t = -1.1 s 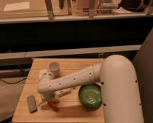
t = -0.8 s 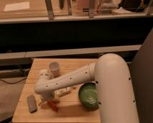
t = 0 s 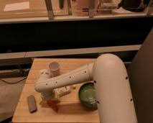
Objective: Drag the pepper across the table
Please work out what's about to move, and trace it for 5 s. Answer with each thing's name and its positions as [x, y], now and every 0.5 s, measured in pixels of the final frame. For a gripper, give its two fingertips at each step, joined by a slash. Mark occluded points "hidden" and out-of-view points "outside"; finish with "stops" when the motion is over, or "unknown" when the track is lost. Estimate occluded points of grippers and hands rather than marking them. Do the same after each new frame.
red pepper: [53, 106] [54, 106] [51, 107] [51, 107] [51, 104] [53, 101] [53, 99] [54, 99] [55, 99] [55, 98] [56, 98]
white labeled bottle: [64, 91] [65, 90] [65, 90] [65, 90] [65, 89] [67, 87] [68, 87] stops
robot's right gripper: [57, 102]/[41, 106] [53, 103]/[46, 105] [50, 104]/[49, 104] [50, 104]/[49, 104] [51, 100]/[49, 101] [52, 98]/[51, 98] [53, 97]/[52, 97] [54, 96]/[53, 97] [54, 96]/[53, 96] [55, 96]/[54, 96] [56, 95]/[55, 96]

